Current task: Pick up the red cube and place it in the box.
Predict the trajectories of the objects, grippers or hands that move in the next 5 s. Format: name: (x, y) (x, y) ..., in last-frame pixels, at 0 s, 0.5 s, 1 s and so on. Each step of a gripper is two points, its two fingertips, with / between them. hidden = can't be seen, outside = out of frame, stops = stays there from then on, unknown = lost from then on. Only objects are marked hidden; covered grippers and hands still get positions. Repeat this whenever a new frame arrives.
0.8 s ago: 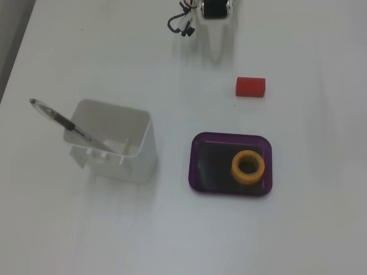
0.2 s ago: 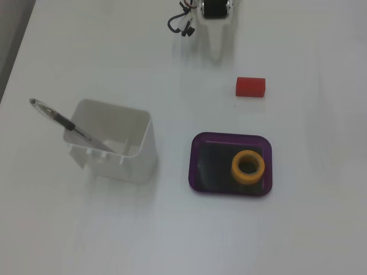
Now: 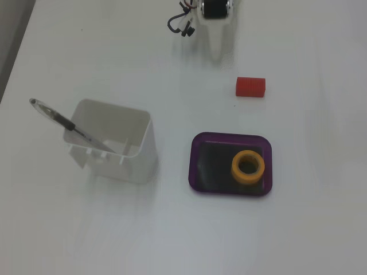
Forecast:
gripper: (217, 55)/(217, 55) (217, 54)/(217, 55) (215, 43)/(217, 44) (223, 61)/(225, 70) (248, 73)/(251, 86) (244, 72)/(246, 85) (246, 79)/(249, 91) (256, 73)/(262, 85) (258, 73)/(263, 83) (250, 78)/(255, 88) (249, 78)/(251, 83)

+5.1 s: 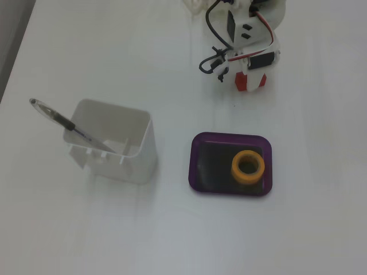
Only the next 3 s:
red cube: (251, 80) (254, 86) (236, 131) (225, 149) (218, 149) stops
gripper: (249, 77)/(250, 81) (249, 90)/(250, 92) (226, 142)/(227, 146) (219, 147)/(220, 151) (215, 147)/(215, 151) (215, 143)/(215, 151) (219, 110)/(220, 123)

